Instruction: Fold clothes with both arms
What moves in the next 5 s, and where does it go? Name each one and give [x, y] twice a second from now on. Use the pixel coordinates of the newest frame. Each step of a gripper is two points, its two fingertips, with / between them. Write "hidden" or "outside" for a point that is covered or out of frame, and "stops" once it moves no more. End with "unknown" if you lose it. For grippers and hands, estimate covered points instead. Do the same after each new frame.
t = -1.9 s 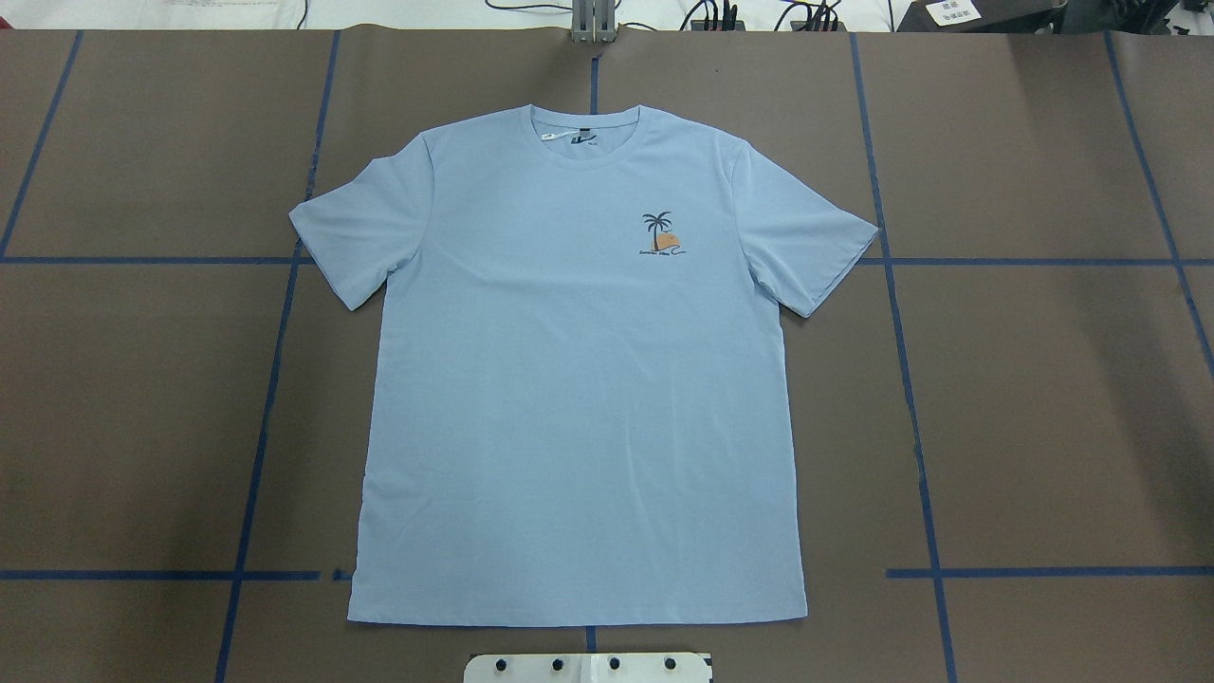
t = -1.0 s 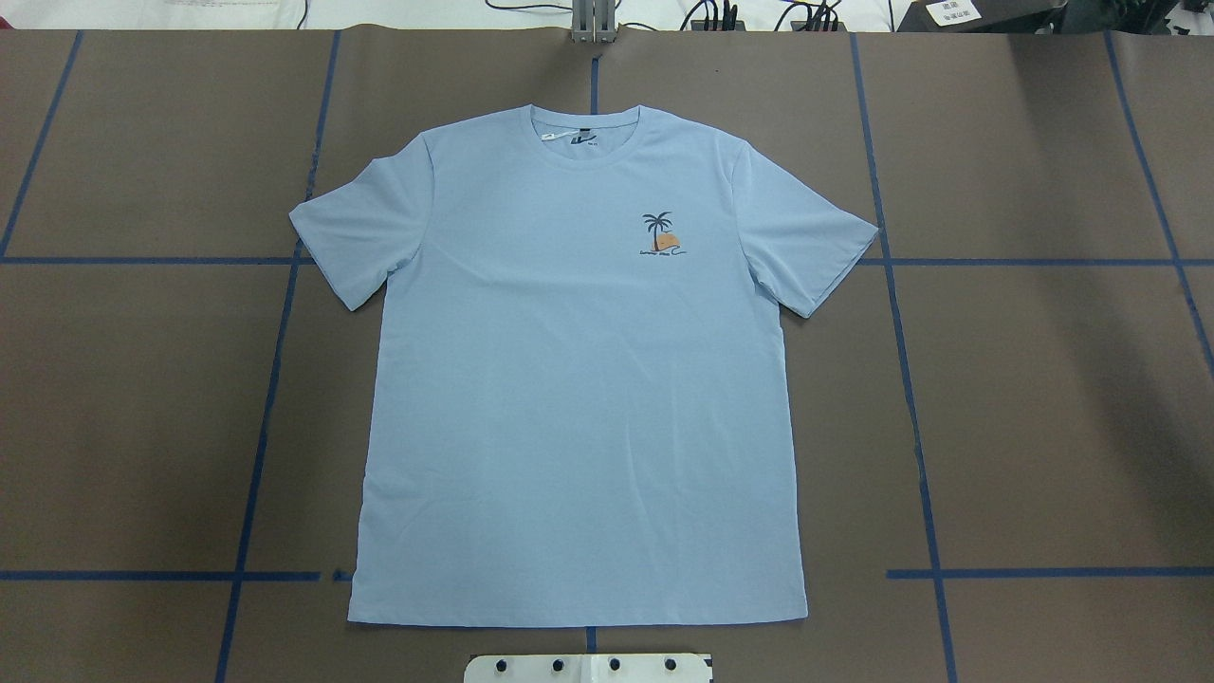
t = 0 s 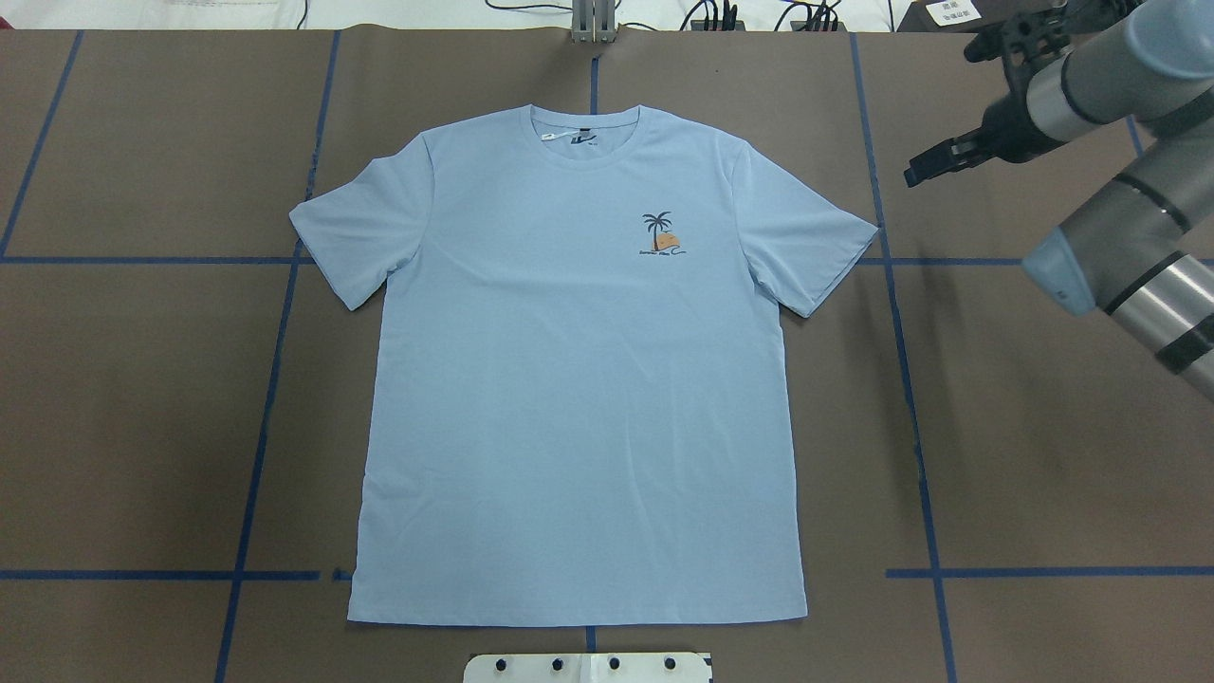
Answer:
robot's left gripper: outside outside outside outside outside outside outside outside outside outside [62, 192]/[130, 187]
robot's right gripper: [915, 178]/[970, 160] [847, 216]/[903, 203] [836, 233]/[886, 221] [839, 232]/[869, 224] [851, 227]/[852, 227] [820, 215]/[821, 215] [752, 235]/[753, 235] [662, 190]/[663, 190] [654, 177]/[668, 175] [622, 186]/[682, 180] [678, 209]/[747, 208]

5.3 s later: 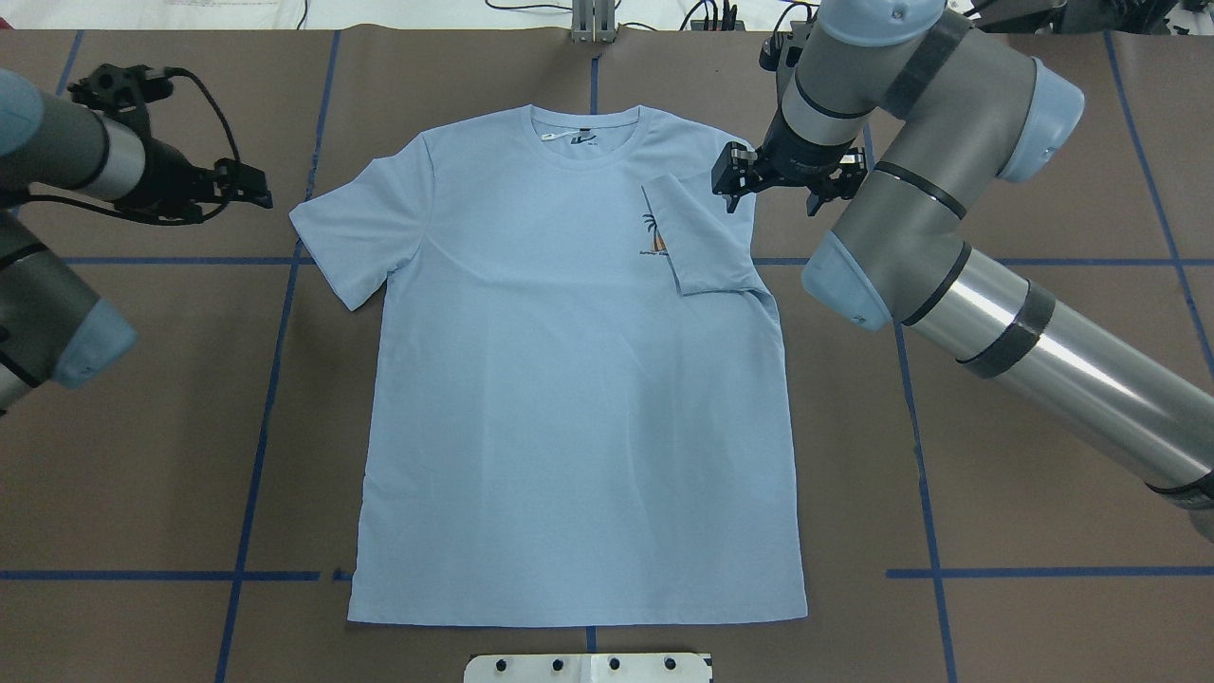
robot's left gripper: [203, 214]/[267, 201] [259, 213]/[320, 200] [268, 221]/[325, 210] [280, 221]/[324, 213] [301, 218]/[314, 216] [327, 207]/[329, 207] [446, 220]/[447, 220] [502, 196]/[503, 196] [499, 191]/[525, 182] [472, 194]/[531, 174] [401, 219]/[465, 208]
robot's right gripper: [732, 209]/[805, 211] [756, 221]/[830, 224] [755, 223]/[829, 226] [754, 223]/[828, 226] [756, 224]/[830, 227] [758, 227]/[833, 230] [757, 234]/[831, 237] [755, 240]/[828, 243] [755, 242]/[828, 245] [754, 244]/[828, 247] [750, 257]/[823, 264]

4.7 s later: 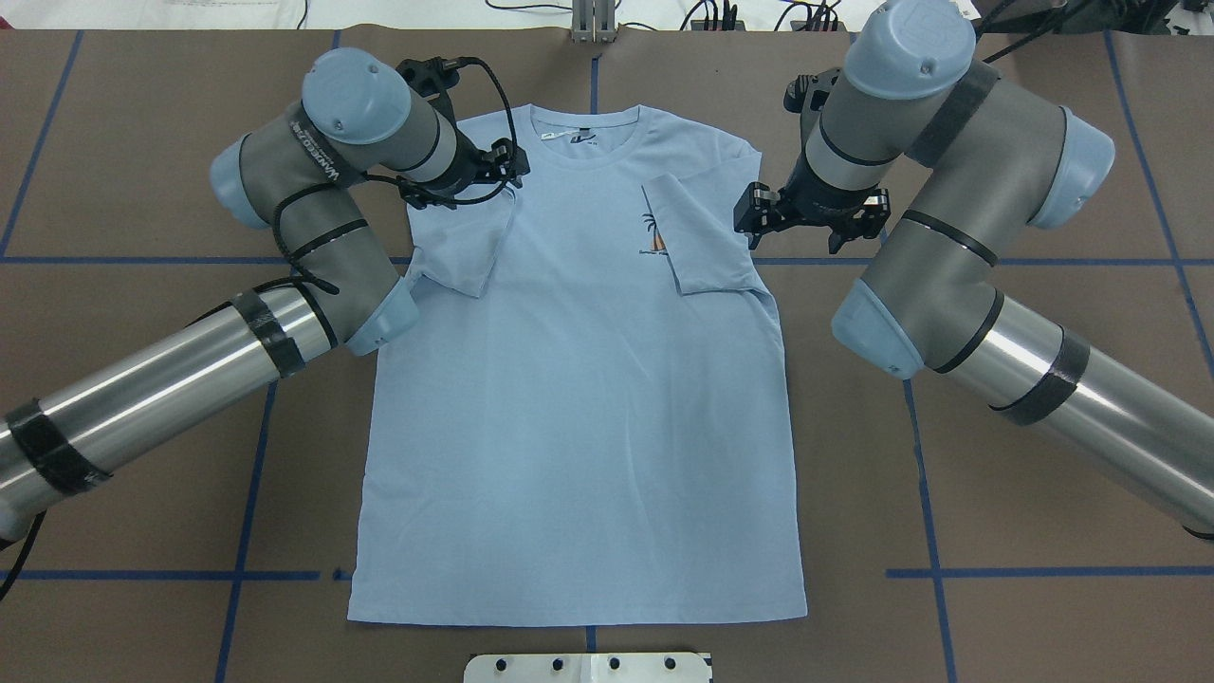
robot's left gripper: [457, 201]/[517, 182] [365, 235]/[432, 226] [259, 285]/[332, 281] [236, 297]/[309, 293] [238, 302]/[311, 298] [239, 304]/[312, 300] [239, 304]/[312, 300] [236, 307]/[309, 302] [258, 412]/[330, 390] [321, 582]/[393, 549] [323, 623]/[394, 592]
robot's right gripper: [753, 244]/[827, 248] [749, 279]/[822, 288] [750, 418]/[824, 429] [745, 546]/[821, 556] [756, 574]/[831, 583] [760, 578]/[827, 586] [783, 582]/[800, 584] [790, 580]/[790, 580] stops

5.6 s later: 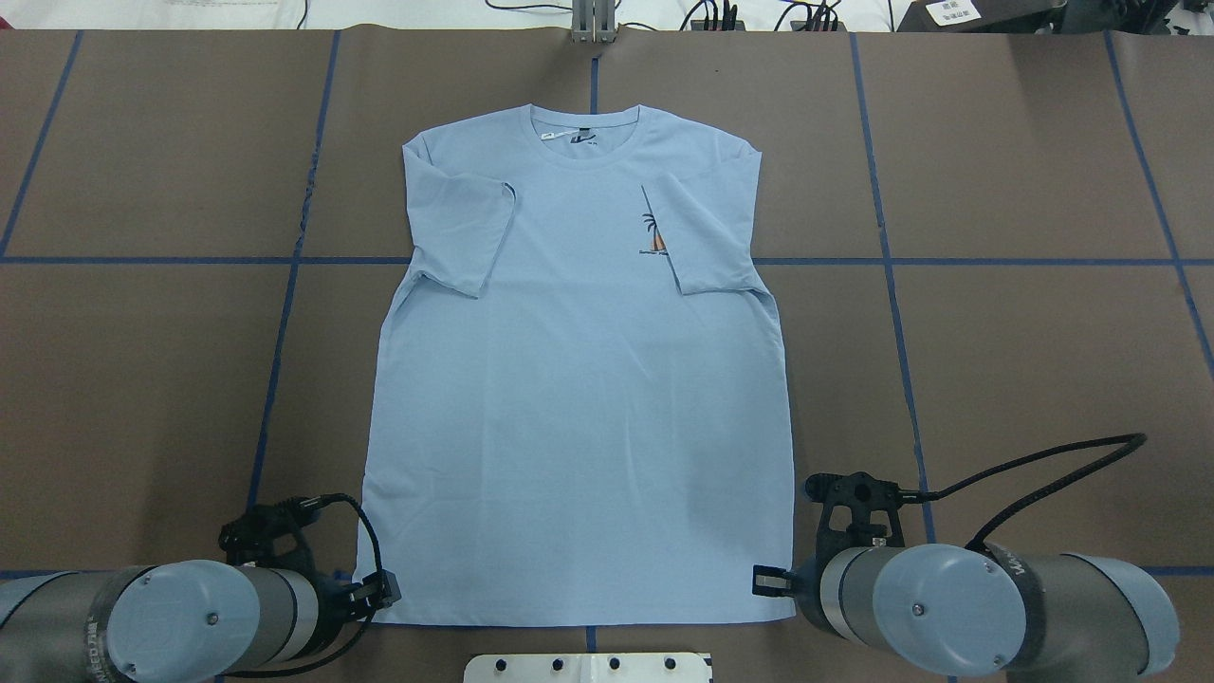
light blue T-shirt: [580, 372] [580, 372] [583, 379] [589, 401] [595, 427] [600, 452] [602, 421] [602, 385] [598, 361] [597, 339] [600, 334]
robot's left gripper: [329, 621]/[388, 595] [351, 613]/[372, 604] [365, 609]/[366, 608] [348, 647]/[350, 646] outside outside [346, 579]/[347, 578] [370, 470]/[372, 469] [356, 335]/[358, 335] [371, 275]/[372, 274] [372, 264]/[373, 264]
robot's right gripper: [786, 582]/[787, 582] [787, 584]/[788, 584] [794, 584]/[795, 584] [837, 617]/[838, 617] outside [857, 613]/[858, 613] [833, 476]/[834, 476] [813, 391]/[814, 392] [794, 288]/[794, 288] [789, 214]/[790, 214] [787, 197]/[787, 197]

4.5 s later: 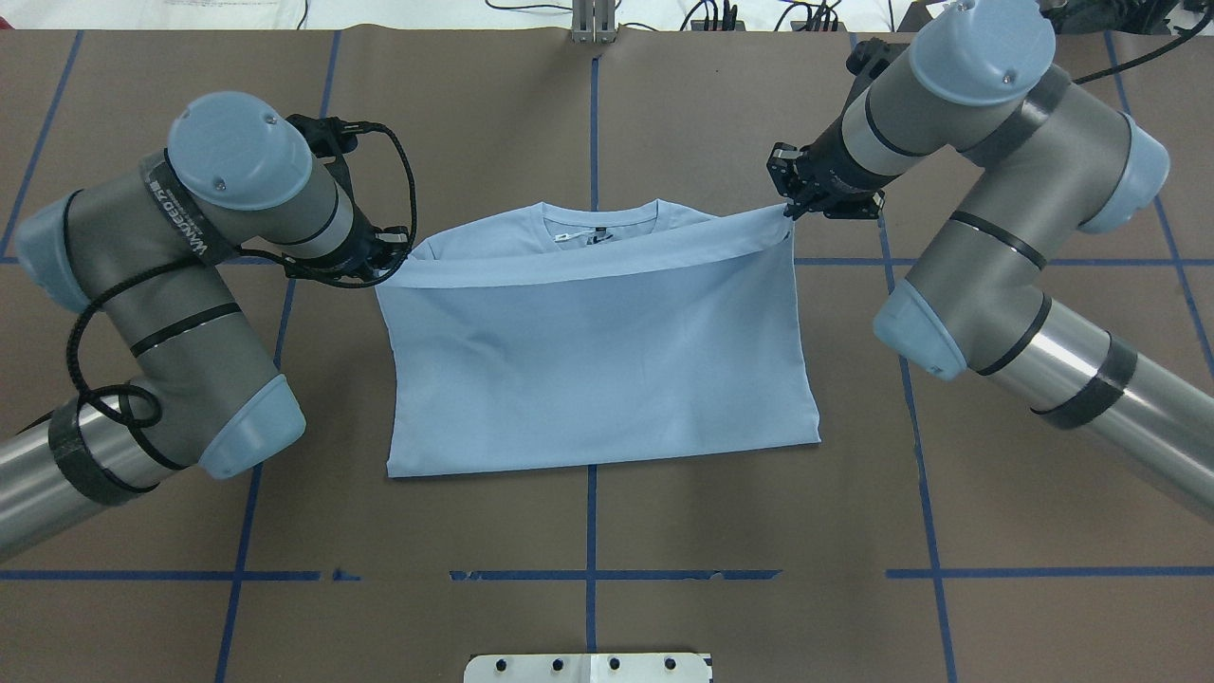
robot's left gripper: [371, 274]/[372, 274] [372, 263]/[373, 263] [393, 251]/[394, 251] [391, 241]/[393, 240] [380, 239]/[409, 232] [361, 239]/[431, 222] [367, 239]/[437, 219] [373, 238]/[442, 216] stops
robot's right gripper: [789, 212]/[790, 212] [787, 197]/[787, 197] [771, 209]/[772, 209] [768, 217]/[769, 218] [755, 214]/[778, 224] [734, 214]/[796, 240] [751, 326]/[819, 347] [765, 393]/[834, 409] [768, 408]/[832, 423] [781, 416]/[821, 425] [812, 426]/[814, 426]

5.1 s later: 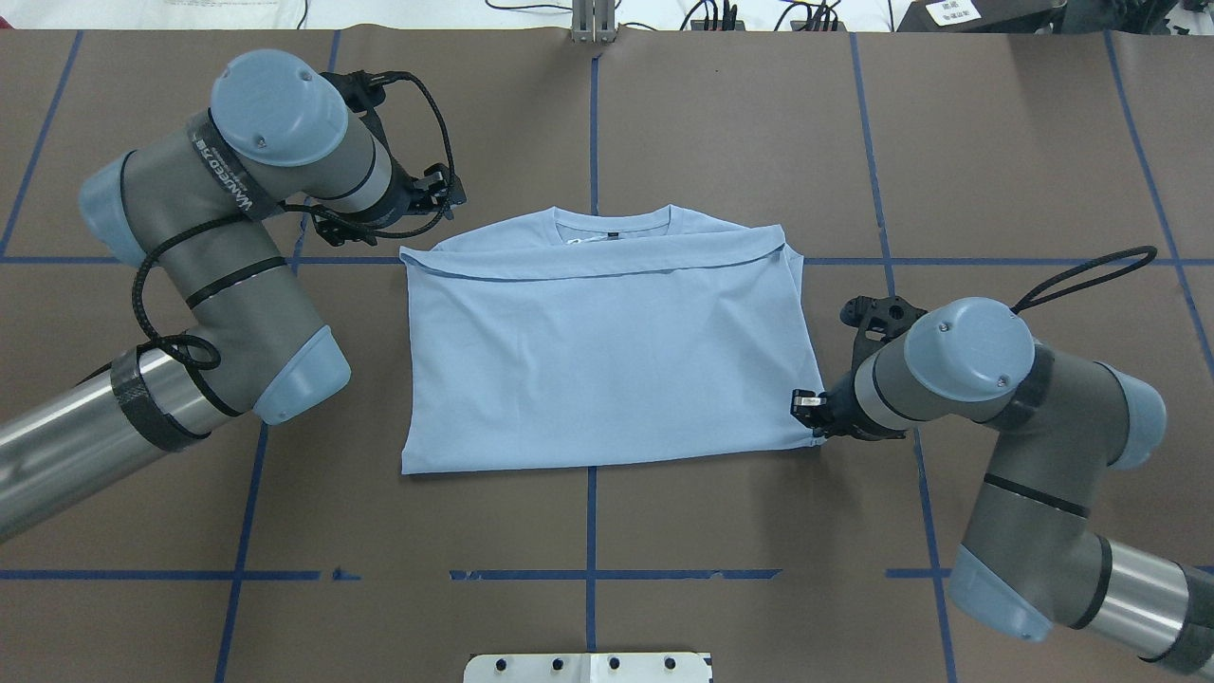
light blue T-shirt: [611, 341] [663, 397] [709, 471] [709, 471] [709, 471] [709, 471] [709, 471] [709, 471] [709, 469] [660, 438] [622, 395]
robot's left gripper: [376, 236]/[446, 213] [375, 235]/[444, 212] [386, 249]/[455, 226] [413, 302]/[483, 276] [445, 454]/[508, 414] [447, 505]/[505, 463] [443, 501]/[490, 466] [458, 490]/[475, 478] [465, 467]/[466, 467] [441, 351]/[442, 350] [455, 234]/[456, 233]
robot's right gripper: [816, 430]/[818, 430] [865, 537]/[867, 538] outside [824, 634]/[893, 651] [785, 480]/[861, 509] [776, 447]/[851, 479] [774, 445]/[848, 476] [772, 443]/[846, 474] [775, 435]/[849, 466] [778, 427]/[851, 460] [780, 424]/[853, 456]

